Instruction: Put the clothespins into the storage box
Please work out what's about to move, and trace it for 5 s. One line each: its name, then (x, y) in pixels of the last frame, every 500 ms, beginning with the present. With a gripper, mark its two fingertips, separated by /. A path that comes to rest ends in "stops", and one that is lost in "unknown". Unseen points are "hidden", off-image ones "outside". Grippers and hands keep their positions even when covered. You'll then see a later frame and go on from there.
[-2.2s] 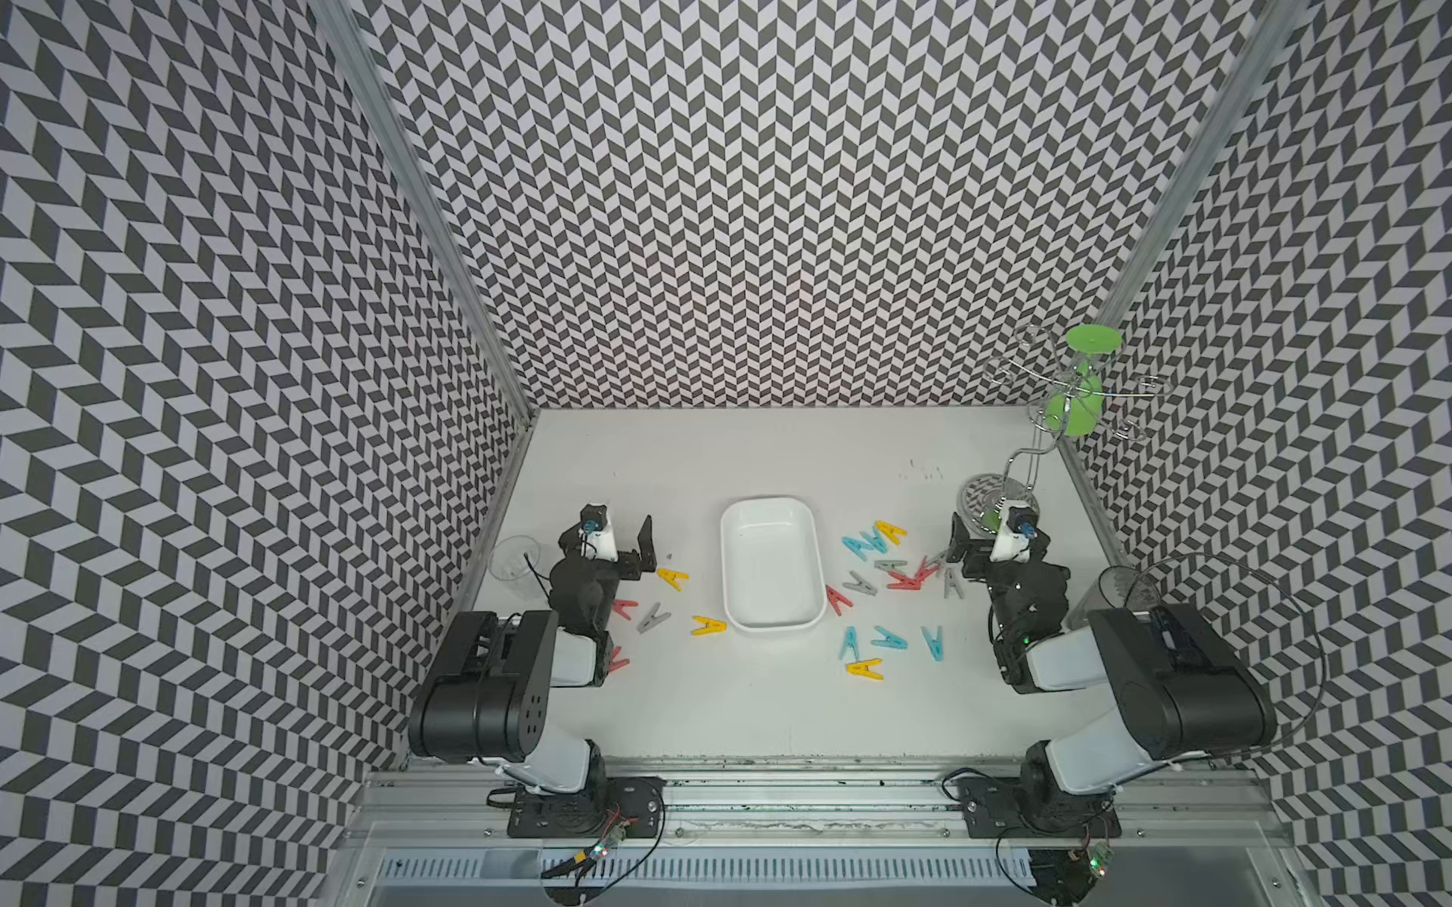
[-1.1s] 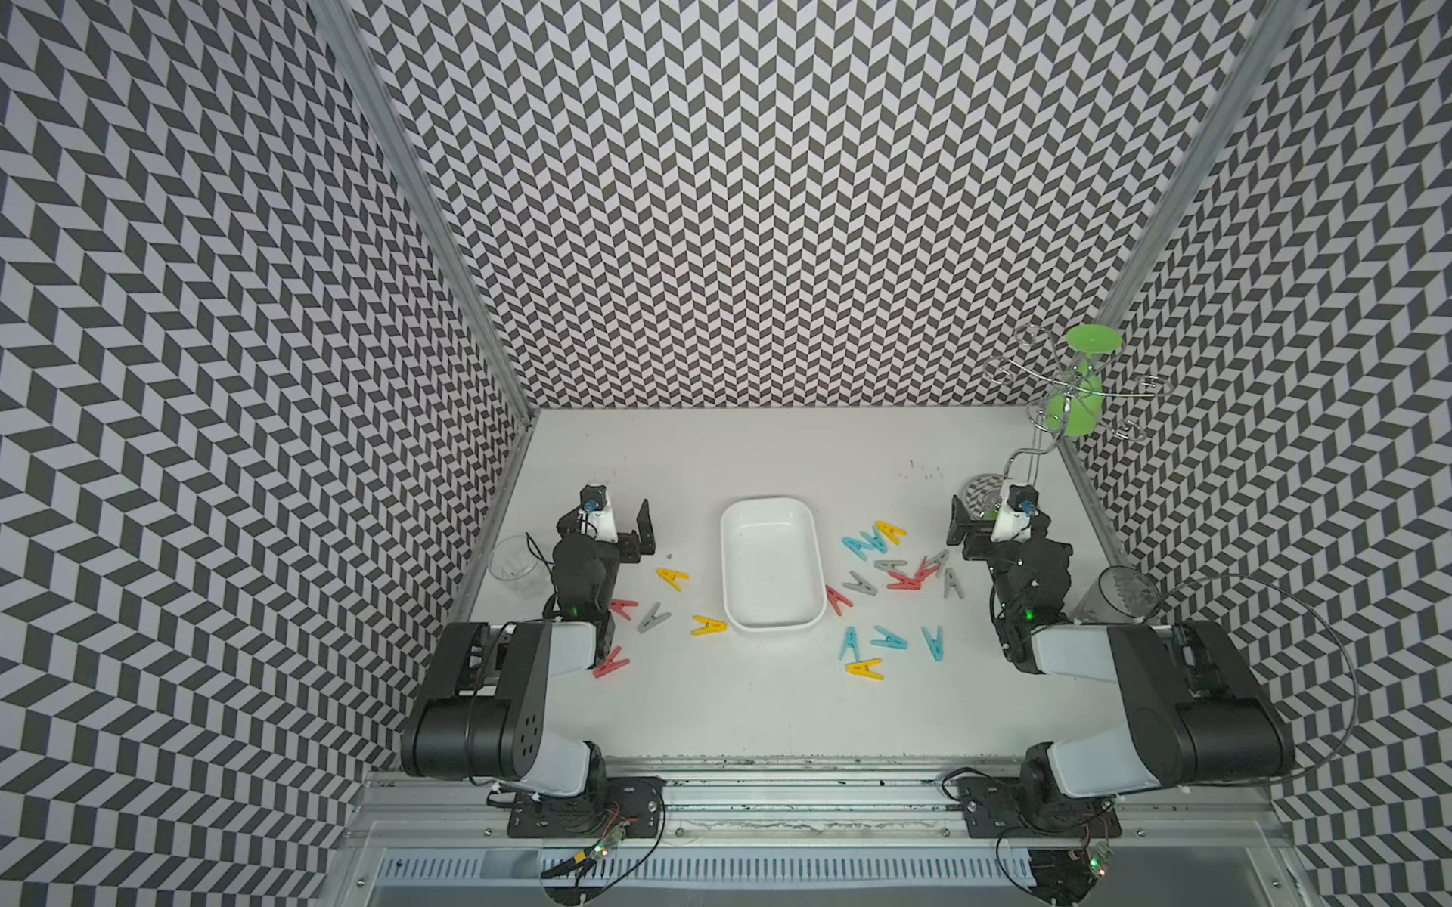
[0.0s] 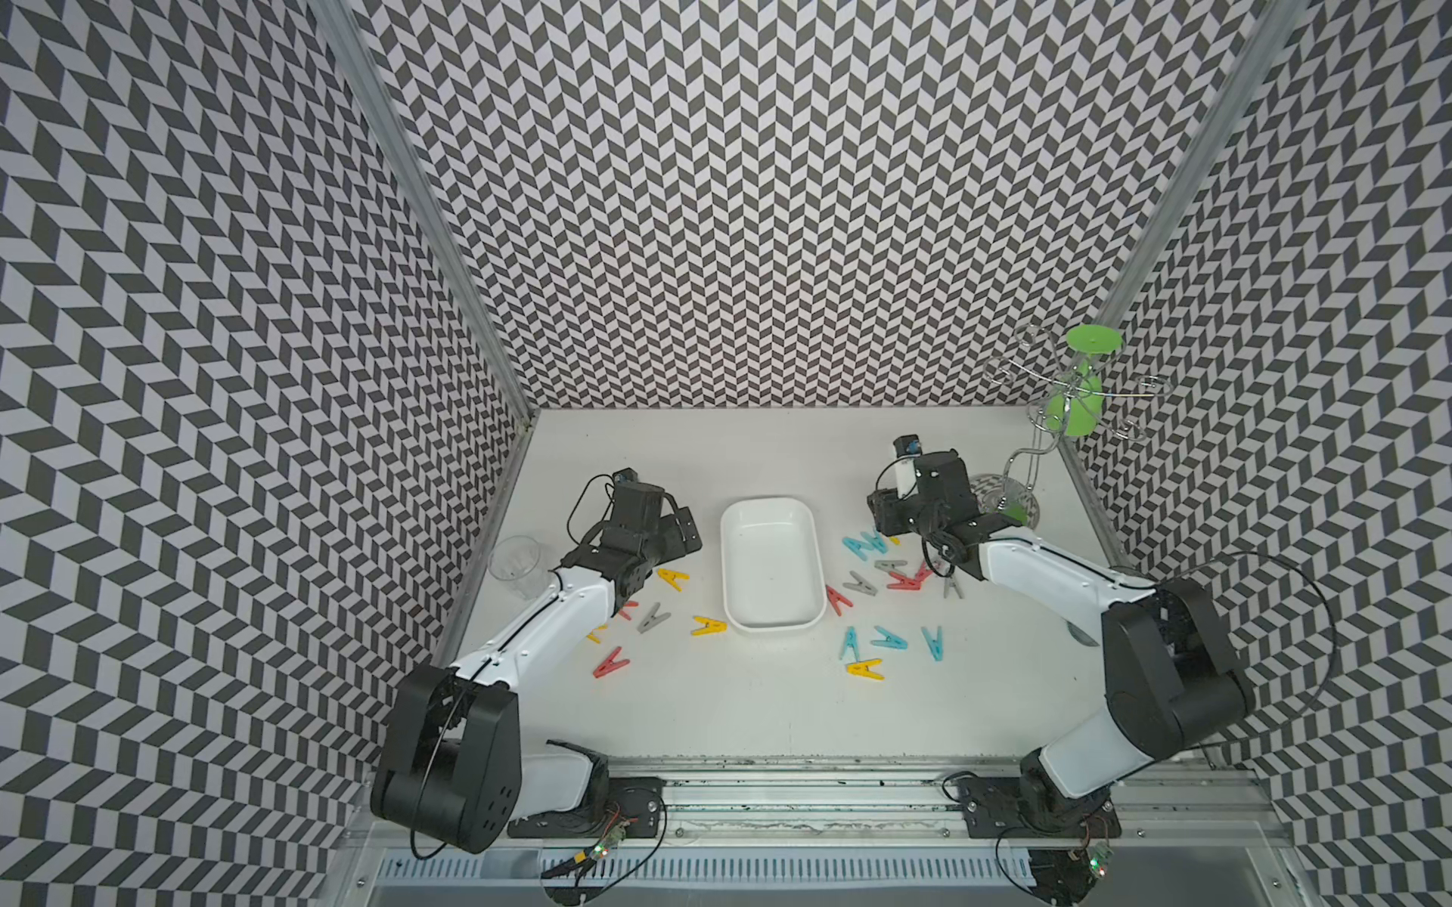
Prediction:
robot's left gripper: (639, 541)/(691, 523) (640, 551)/(695, 535) (630, 557)/(685, 540) (620, 556)/(674, 535) (621, 554)/(674, 533) (620, 555)/(673, 533) (616, 559)/(670, 536) (610, 559)/(664, 536) stops
robot's right gripper: (869, 499)/(895, 495) (884, 527)/(901, 526) (885, 536)/(899, 536) (889, 539)/(903, 539) (886, 536)/(895, 536) (887, 531)/(889, 531) (827, 515)/(829, 514) (768, 567)/(769, 567) (779, 551)/(780, 550) (782, 543)/(788, 543) (772, 542)/(789, 540)

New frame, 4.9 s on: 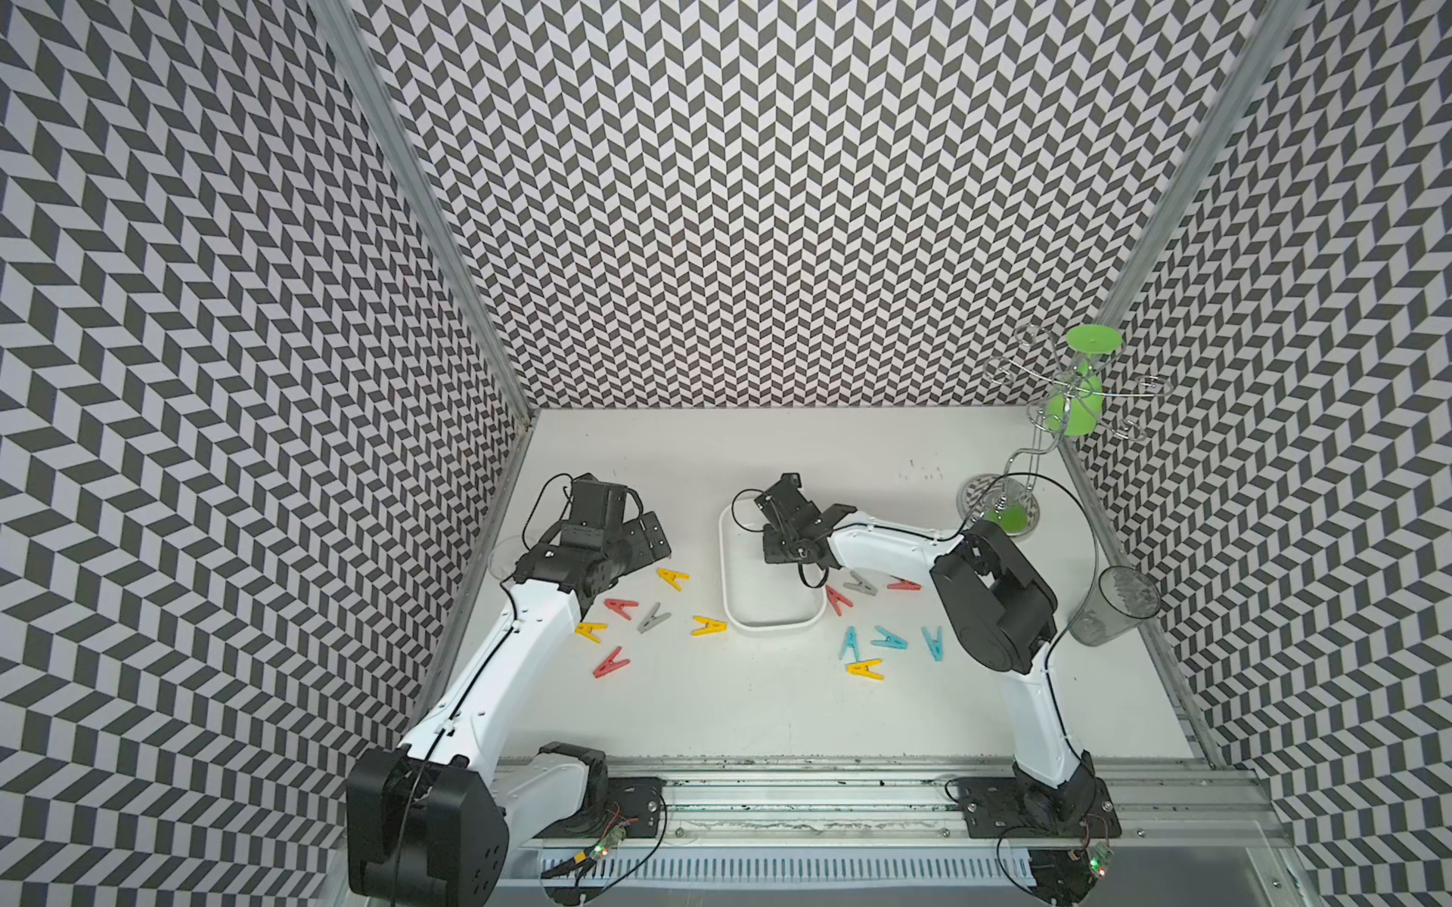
robot's right gripper: (777, 542)/(790, 541) (759, 506)/(786, 502) (869, 509)/(895, 511) (873, 517)/(889, 519) (873, 527)/(883, 527) (878, 530)/(880, 530) (842, 504)/(842, 504) (765, 548)/(765, 548) (763, 546)/(763, 546) (771, 528)/(772, 527) (781, 520)/(791, 517)

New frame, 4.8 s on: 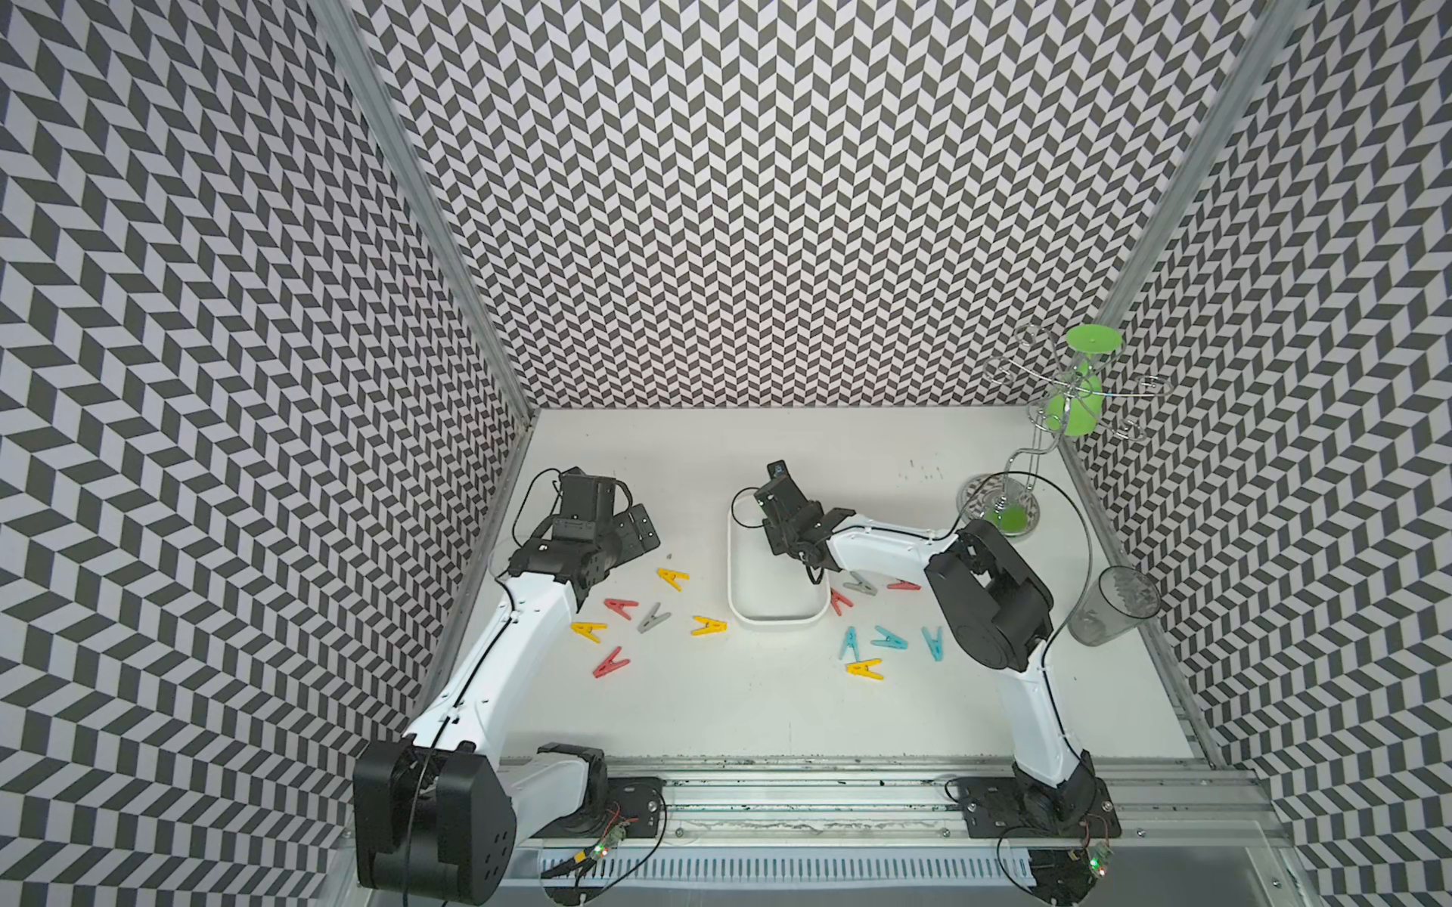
teal clothespin: hidden hidden (858, 546) (858, 546) (858, 546) (858, 546) hidden hidden (767, 544) hidden (776, 556)
robot's right gripper: (786, 518)/(791, 516) (773, 522)/(786, 518) (793, 484)/(812, 480) (826, 518)/(843, 516) (863, 555)/(879, 554) (853, 563)/(868, 562) (851, 554)/(858, 554) (840, 521)/(841, 521) (763, 549)/(765, 549) (775, 566)/(777, 565) (771, 554)/(782, 551)

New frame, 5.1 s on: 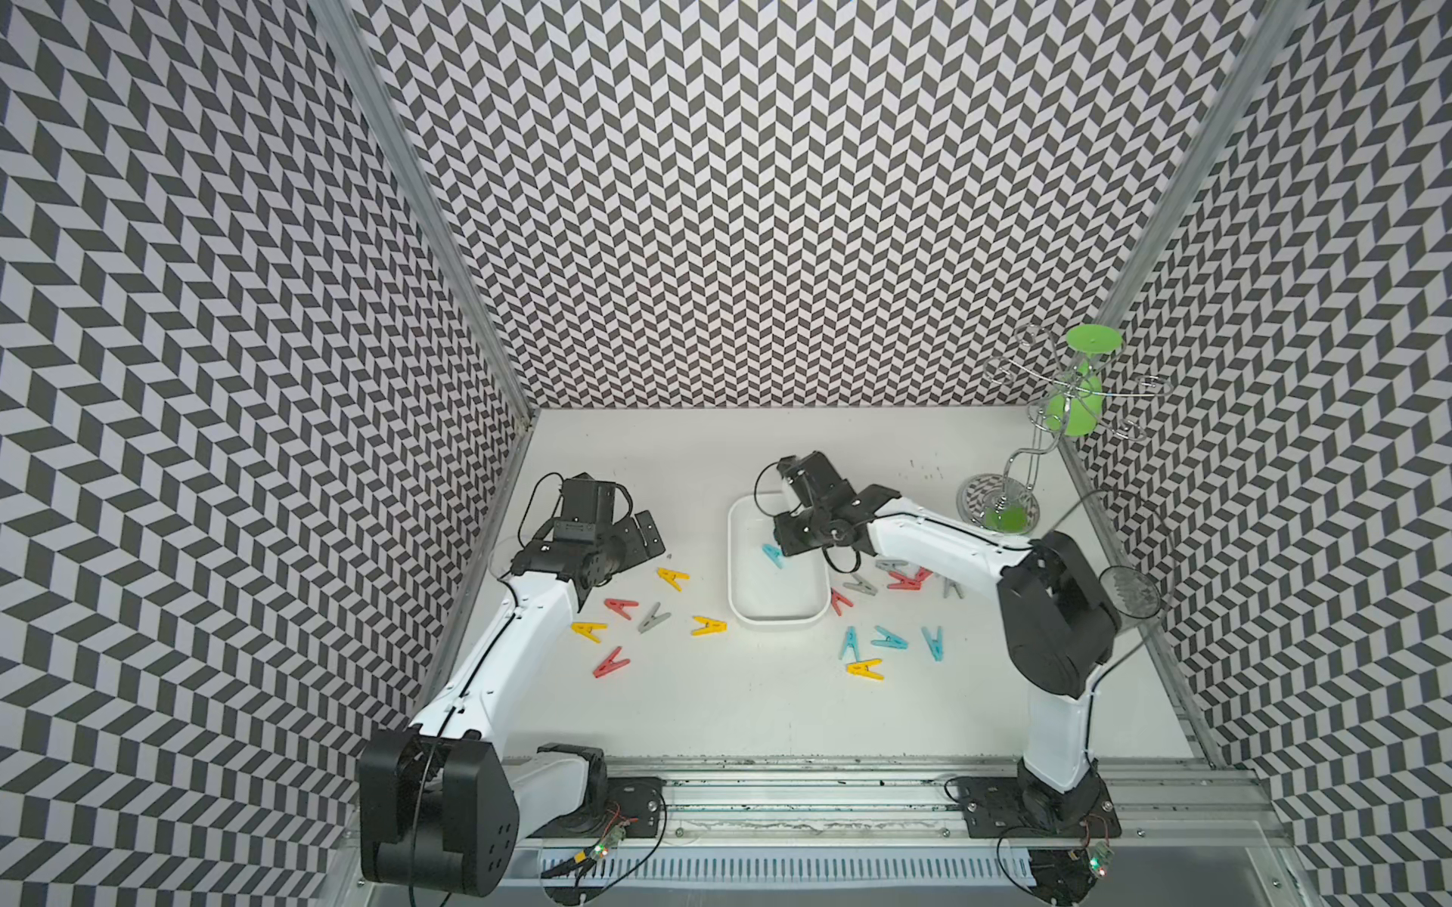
robot's right gripper: (778, 533)/(791, 530) (885, 531)/(903, 533) (884, 546)/(906, 551) (884, 560)/(905, 566) (877, 555)/(898, 561) (870, 558)/(886, 562) (868, 564)/(876, 566) (865, 555)/(867, 556) (794, 536)/(797, 535) (787, 572)/(790, 571) (781, 564)/(791, 561)

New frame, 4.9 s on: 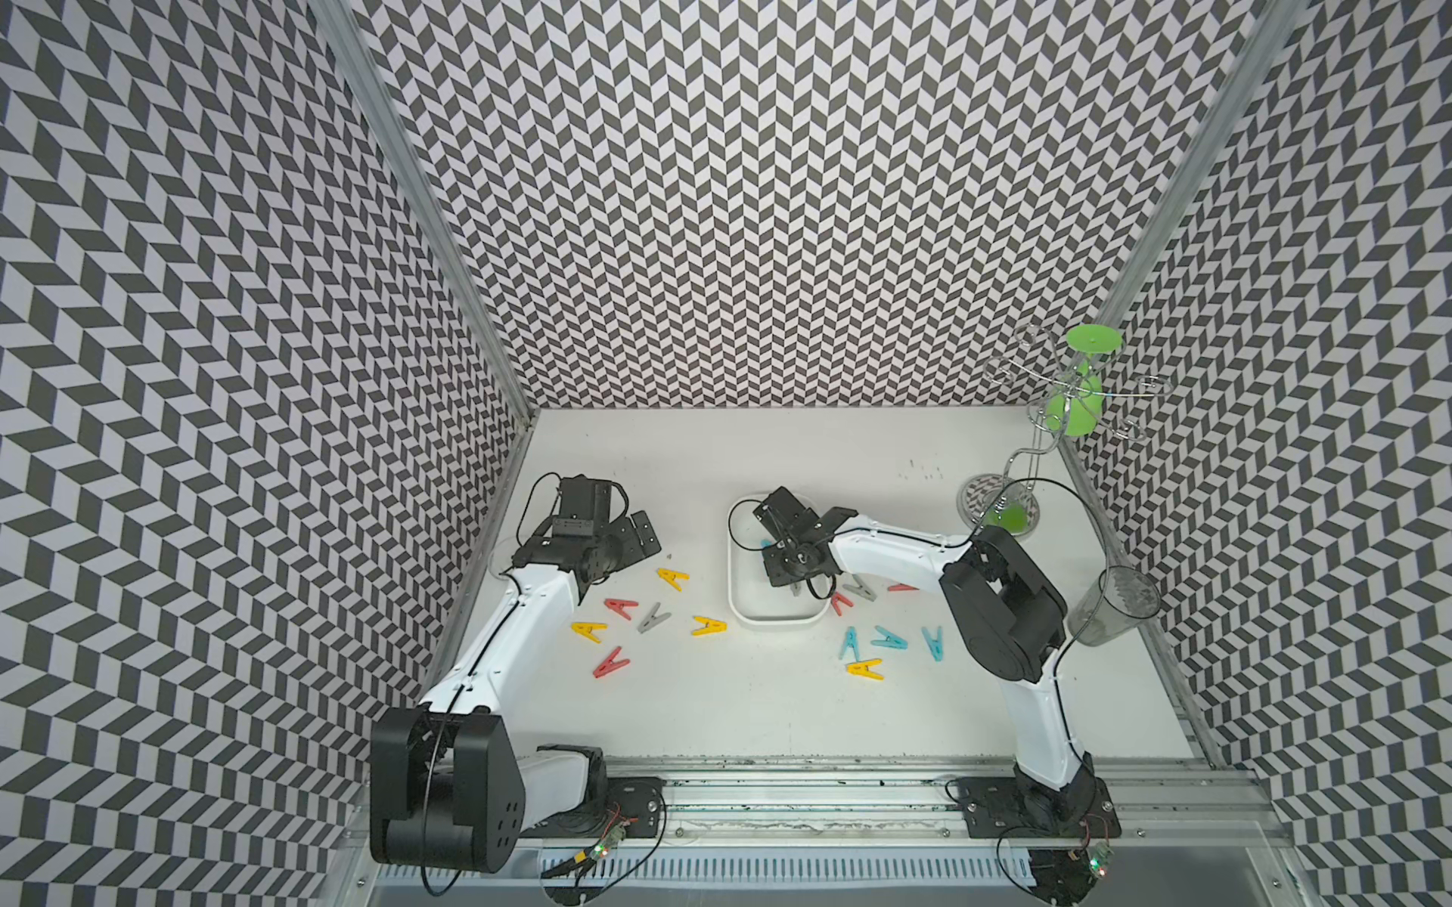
robot's right gripper: (782, 566)/(789, 564) (783, 546)/(802, 541) (891, 555)/(914, 557) (945, 572)/(968, 579) (957, 592)/(979, 599) (951, 593)/(969, 598) (953, 590)/(957, 592) (924, 570)/(927, 571) (809, 546)/(812, 546) (771, 584)/(774, 583) (771, 576)/(777, 575)

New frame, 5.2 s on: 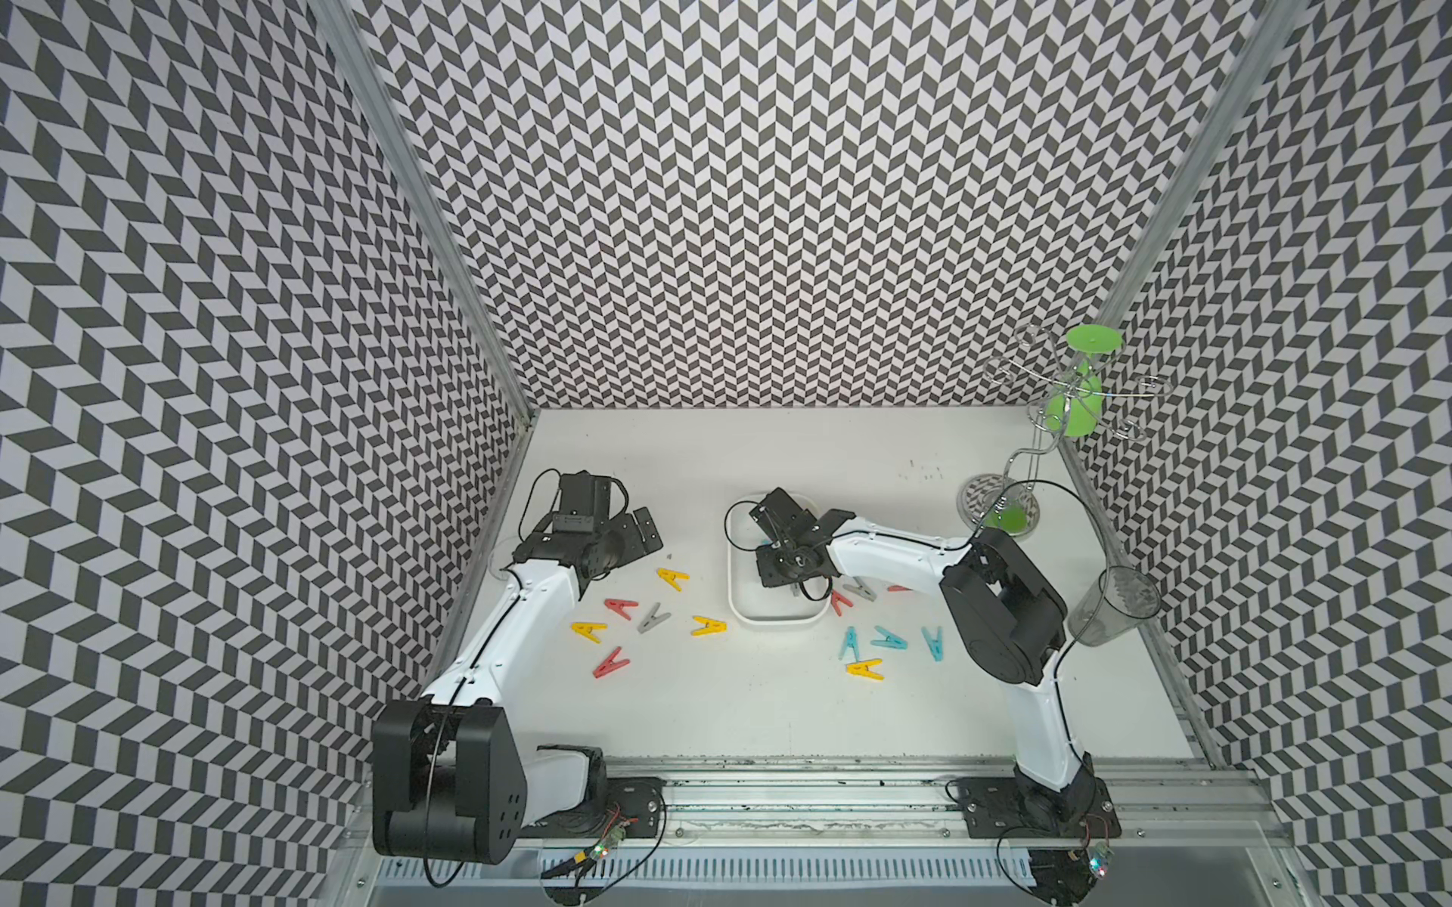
robot's right gripper: (769, 570)/(779, 568) (800, 541)/(816, 539) (923, 567)/(937, 571) (933, 573)/(945, 577) (935, 578)/(945, 581) (937, 566)/(943, 568) (942, 561)/(944, 561) (851, 517)/(852, 517) (797, 556)/(798, 556) stops

